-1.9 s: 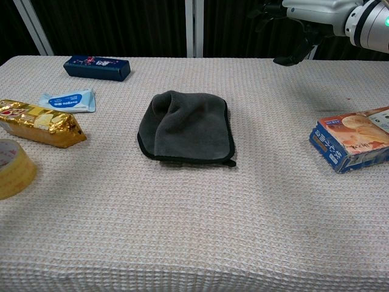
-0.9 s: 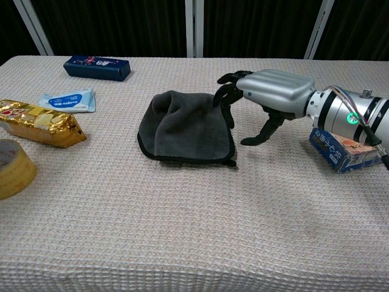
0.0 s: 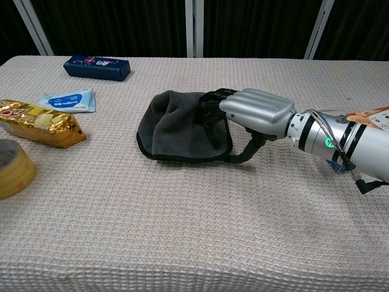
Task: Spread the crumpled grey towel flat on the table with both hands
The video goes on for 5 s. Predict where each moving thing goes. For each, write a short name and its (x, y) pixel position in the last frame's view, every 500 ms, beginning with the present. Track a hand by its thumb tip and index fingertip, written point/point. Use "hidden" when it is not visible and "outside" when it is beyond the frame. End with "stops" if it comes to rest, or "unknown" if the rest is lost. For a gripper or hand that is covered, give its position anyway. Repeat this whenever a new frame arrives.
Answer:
grey towel with green underside: (185, 128) (184, 127) (184, 127) (183, 126) (187, 105) (182, 77) (172, 60) (160, 55) (147, 51) (140, 49) (140, 49)
left robot hand: outside outside outside outside (35, 97)/(46, 38) (68, 95)/(78, 50) (95, 88)/(105, 66) (117, 88)/(119, 77) (136, 93)/(128, 81) (141, 94)/(131, 84) (129, 91)/(122, 87)
right robot hand: (222, 159)/(216, 147) (221, 152)/(214, 140) (217, 145)/(212, 139) (209, 115)/(203, 111) (194, 37)/(189, 31) outside outside outside outside outside outside

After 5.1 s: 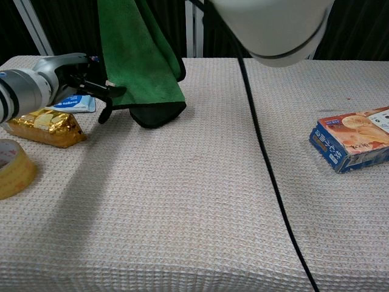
grey towel with green underside: (140, 49) (161, 46) (158, 22) (163, 68) (165, 113) (165, 134) (173, 148) (176, 153) stops
left robot hand: (126, 91)/(120, 87) (95, 59)/(90, 52) outside (74, 57)/(71, 48) (70, 133)/(66, 126) (65, 164)/(57, 159) (53, 196)/(76, 165) (41, 199)/(73, 157) (62, 219)/(94, 176) (105, 222)/(129, 187) (109, 212)/(122, 197)
right robot hand: outside outside outside (236, 32)/(231, 24) (246, 113)/(239, 109) (260, 142)/(251, 139) (285, 188)/(241, 150) (312, 159)/(262, 98) (337, 110)/(298, 37) (350, 107)/(317, 31) (355, 109)/(322, 34)

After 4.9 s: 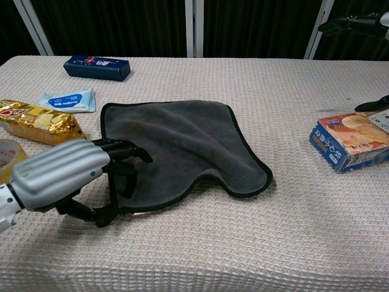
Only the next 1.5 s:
left robot hand: (112, 212)/(126, 196) (94, 209)/(105, 199) (69, 187)/(84, 154) (48, 158)/(72, 85)
right robot hand: (356, 109)/(323, 33) (351, 112)/(319, 38) (361, 103)/(333, 31) (380, 87)/(359, 17)

